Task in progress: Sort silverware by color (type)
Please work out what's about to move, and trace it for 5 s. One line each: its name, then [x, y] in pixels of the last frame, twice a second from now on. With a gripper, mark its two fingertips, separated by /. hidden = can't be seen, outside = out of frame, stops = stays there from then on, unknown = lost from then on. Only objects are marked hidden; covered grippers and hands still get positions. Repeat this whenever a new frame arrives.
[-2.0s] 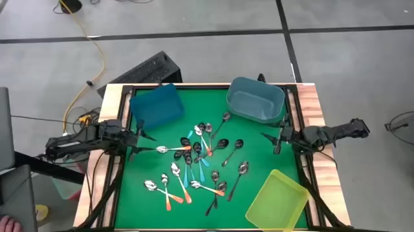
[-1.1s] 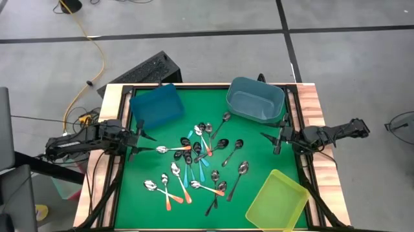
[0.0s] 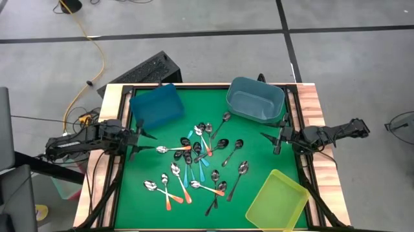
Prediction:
robot's left gripper: [157, 140]/[155, 147] [157, 136]/[156, 144] [157, 128]/[157, 135] [155, 120]/[155, 123] [152, 112]/[153, 112] [145, 104]/[140, 104] [160, 109]/[160, 113] [166, 123]/[167, 130] [170, 138]/[171, 144] [170, 141]/[171, 148] [172, 144]/[173, 150]
robot's right gripper: [260, 133]/[263, 124] [260, 132]/[263, 123] [260, 132]/[263, 125] [269, 118]/[269, 113] [267, 115]/[266, 115] [280, 110]/[274, 109] [278, 103]/[278, 97] [258, 115]/[261, 108] [255, 117]/[258, 110] stops

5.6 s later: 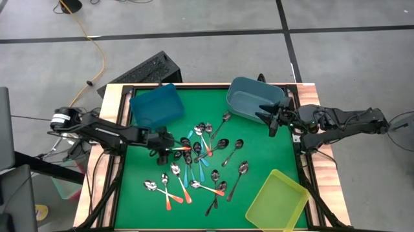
orange-handled silver spoon: [173, 149] [174, 136] [176, 122] [178, 112] [179, 112] [180, 113] [181, 111] [181, 103] [173, 94] [161, 97] [162, 103]
robot's left gripper: [172, 146]/[173, 152] [172, 150]/[172, 150] [179, 133]/[179, 133] [181, 111]/[181, 111] [183, 113]/[183, 113] [183, 113]/[183, 113] [183, 114]/[183, 114] [172, 106]/[174, 109] [149, 92]/[151, 95] stops
robot's right gripper: [255, 113]/[259, 107] [255, 113]/[259, 107] [243, 112]/[247, 106] [213, 107]/[215, 100] [185, 115]/[185, 105] [179, 115]/[178, 105] [179, 111]/[179, 110] [183, 94]/[183, 94] [170, 92]/[170, 92] [156, 96]/[156, 95] [161, 101]/[161, 100]

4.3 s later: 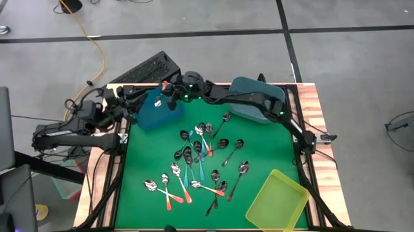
robot's left gripper: [147, 91]/[149, 94] [148, 91]/[149, 95] [148, 91]/[149, 94] [149, 93]/[151, 96] [165, 125]/[165, 129] [164, 169]/[161, 173] [166, 182]/[162, 187] stops
robot's right gripper: [159, 92]/[159, 92] [160, 99]/[160, 98] [162, 101]/[163, 100] [164, 101]/[168, 96] [189, 71]/[192, 63] [208, 60]/[211, 50] [209, 63]/[212, 53] [209, 64]/[212, 55] [211, 66]/[214, 57] stops

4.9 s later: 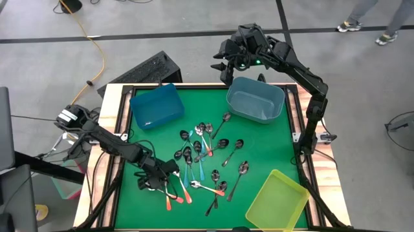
orange-handled silver spoon: [166, 191] [166, 191] [165, 166] [165, 140] [164, 121] [165, 114] [165, 106] [165, 103] [165, 102] [165, 100] [166, 82]
robot's left gripper: [168, 183]/[164, 185] [169, 184]/[165, 186] [168, 182]/[168, 182] [172, 162]/[172, 162] [155, 115]/[155, 115] [153, 111]/[153, 111] [163, 108]/[163, 108] [167, 107]/[167, 107] [167, 107]/[167, 108] [167, 106]/[167, 106] [161, 99]/[163, 102]
robot's right gripper: [211, 67]/[214, 58] [211, 67]/[214, 58] [212, 68]/[215, 59] [208, 72]/[210, 63] [187, 87]/[186, 77] [166, 108]/[162, 98] [165, 110]/[160, 97] [166, 111]/[161, 100] [164, 105]/[163, 100] [164, 102]/[164, 102] [167, 79]/[167, 79]

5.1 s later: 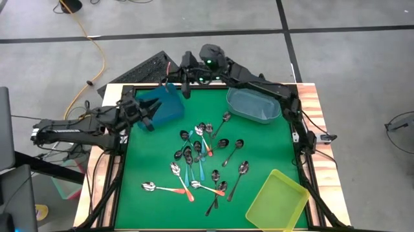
orange-handled silver spoon: [167, 77] [169, 87] [170, 96] [166, 101] [162, 105] stops
robot's left gripper: [159, 99]/[161, 102] [149, 96]/[151, 99] [149, 96]/[151, 98] [149, 96]/[151, 99] [150, 97]/[152, 100] [153, 103]/[155, 106] stops
robot's right gripper: [166, 77]/[166, 77] [164, 93]/[164, 92] [168, 96]/[168, 96] [167, 100]/[168, 99] [167, 101]/[169, 96] [195, 83]/[197, 75] [230, 116]/[228, 108] [223, 144]/[220, 137] [216, 152]/[213, 145] [216, 154]/[213, 148] [217, 150]/[216, 148]

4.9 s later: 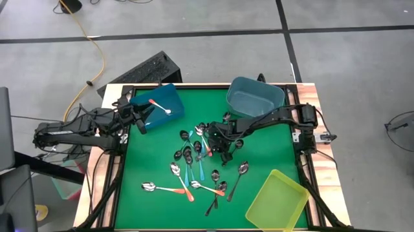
large black spoon: [213, 150] [215, 148] [220, 113] [253, 96] [259, 104] [257, 106] stops
robot's right gripper: [217, 151]/[216, 148] [218, 148]/[218, 148] [219, 112]/[219, 112] [252, 95]/[253, 95] [257, 103]/[257, 103] [253, 107]/[254, 106] [250, 109]/[254, 106] [238, 93]/[243, 88] [222, 105]/[227, 99] [208, 134]/[213, 129] [198, 153]/[204, 148]

